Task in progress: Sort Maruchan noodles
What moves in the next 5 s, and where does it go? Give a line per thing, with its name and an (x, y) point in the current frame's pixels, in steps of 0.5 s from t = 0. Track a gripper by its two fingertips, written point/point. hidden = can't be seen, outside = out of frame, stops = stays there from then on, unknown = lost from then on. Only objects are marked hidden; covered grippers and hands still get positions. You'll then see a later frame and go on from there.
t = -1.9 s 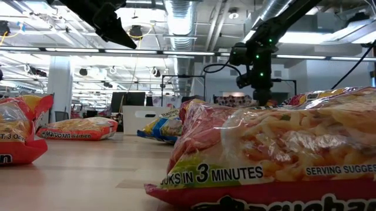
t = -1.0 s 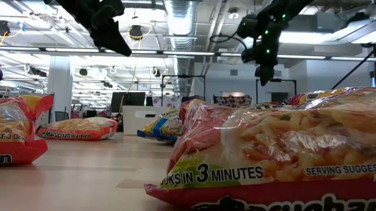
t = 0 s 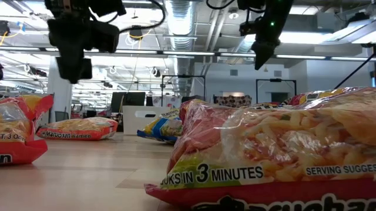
orange chicken ramen packet: (0, 131) (0, 131) (0, 131) (0, 138) (0, 138) (18, 136) (47, 131) (76, 127) (88, 125) (107, 123) (115, 123)
robot's left gripper: (73, 80)/(70, 66) (38, 100)/(30, 82) (9, 116)/outside outside outside (69, 116)/(69, 116) (102, 108)/(102, 108) (115, 104)/(115, 104) (117, 104)/(117, 104) (133, 97)/(133, 97) (138, 94)/(138, 94)
robot's right gripper: (256, 70)/(258, 65) (259, 70)/(262, 66) (257, 69)/(260, 65) (257, 68)/(260, 65) (257, 69)/(260, 66) (258, 64)/(258, 67) (249, 39)/(246, 48) (249, 12)/(245, 31) (220, 33)/(219, 52) (181, 79)/(187, 93) (166, 86)/(174, 100)

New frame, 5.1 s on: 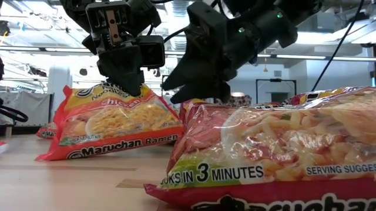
orange chicken ramen packet: (116, 123) (125, 120) (144, 115) (153, 112) (161, 110) (162, 110) (162, 105) (165, 96) (177, 85) (194, 62) (212, 42)
robot's left gripper: (137, 95)/(137, 95) (144, 92)/(144, 92) (160, 86)/(160, 86) (174, 81)/(174, 81) (182, 78)/(182, 78) (178, 68)/(177, 63) (181, 43)/(179, 35) (182, 38)/(180, 32) (180, 39)/(180, 34) (179, 39)/(179, 33) (177, 35)/(174, 24)
robot's right gripper: (164, 85)/(172, 99) (159, 77)/(169, 96) (161, 77)/(169, 98) (167, 87)/(174, 104) (171, 98)/(172, 100) (172, 98)/(172, 100) (167, 91)/(168, 92) (168, 85)/(169, 87) (180, 74)/(181, 75) (198, 54)/(198, 55) (216, 32)/(217, 33)

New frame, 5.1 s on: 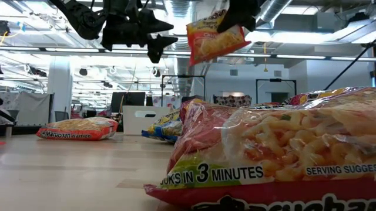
orange chicken ramen packet: (216, 38) (210, 34) (204, 34) (199, 35) (195, 35) (194, 36) (187, 45) (175, 66) (168, 86) (161, 107) (160, 111)
robot's left gripper: (178, 37)/(174, 26) (182, 39)/(179, 30) (183, 38)/(180, 29) (185, 32)/(181, 23) (185, 32)/(182, 24) (183, 28)/(183, 28) (181, 35)/(181, 35) (160, 57)/(160, 57) (152, 85)/(152, 85) (156, 101)/(156, 101) (155, 104)/(156, 104)
robot's right gripper: (218, 30)/(218, 31) (212, 28)/(213, 29) (210, 24)/(210, 25) (201, 31)/(201, 33) (197, 30)/(198, 32) (197, 29)/(198, 32) (206, 18)/(211, 27) (221, 14)/(225, 22) (223, 22)/(227, 28) stops

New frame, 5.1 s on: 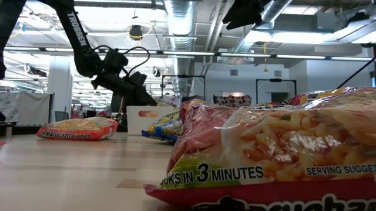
robot's left gripper: (156, 104)/(157, 103) (153, 110)/(156, 106) (155, 106)/(158, 102) (156, 98)/(159, 94) (165, 63)/(164, 55) (174, 31)/(168, 20) outside outside outside outside outside
robot's right gripper: (222, 21)/(227, 28) (222, 21)/(226, 27) (222, 20)/(226, 27) (222, 19)/(226, 27) (224, 22)/(228, 30) (241, 32)/(243, 44) (262, 30)/(261, 48) (282, 35)/(274, 63) (267, 34)/(256, 78) (268, 62)/(257, 102) (274, 104)/(265, 130)

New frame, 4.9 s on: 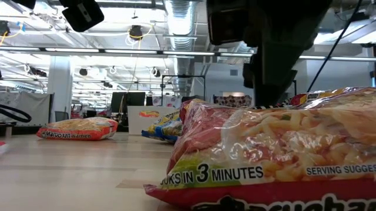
dark red beef ramen packet: (300, 154) (305, 148) (302, 134) (291, 129) (265, 110) (240, 68) (238, 60) (253, 75) (261, 87) (265, 96) (269, 106)
robot's left gripper: outside outside outside outside outside outside outside (128, 13)/outside (134, 28)/(129, 14) (131, 34)/(127, 21) (131, 34)/(127, 20)
robot's right gripper: (269, 87)/(260, 118) (292, 137)/(280, 159) (281, 154)/(279, 157) (265, 135)/(265, 135) (245, 79)/(245, 79) (241, 44)/(241, 44) (241, 39)/(241, 39) (252, 56)/(252, 56) (261, 83)/(261, 83) (261, 90)/(261, 90) (267, 97)/(267, 97)

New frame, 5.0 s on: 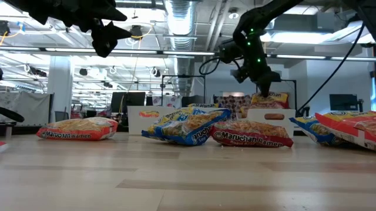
dark red beef ramen packet: (269, 106) (267, 111) (266, 114) stops
robot's left gripper: (131, 34)/(127, 20) (131, 34)/(127, 20) (132, 36)/(128, 23) (126, 48)/(122, 36) (132, 50)/(131, 40) (122, 50)/(119, 40) (95, 66)/(89, 56) (42, 89)/(42, 77) outside outside outside
robot's right gripper: (267, 97)/(267, 97) (258, 99)/(257, 99) (259, 100)/(256, 96) (255, 92)/(253, 87) (258, 93)/(258, 89) (258, 77)/(258, 73) (256, 60)/(257, 57) (261, 49)/(261, 47) (257, 41)/(257, 41) (252, 40)/(253, 40) (251, 39)/(252, 39)

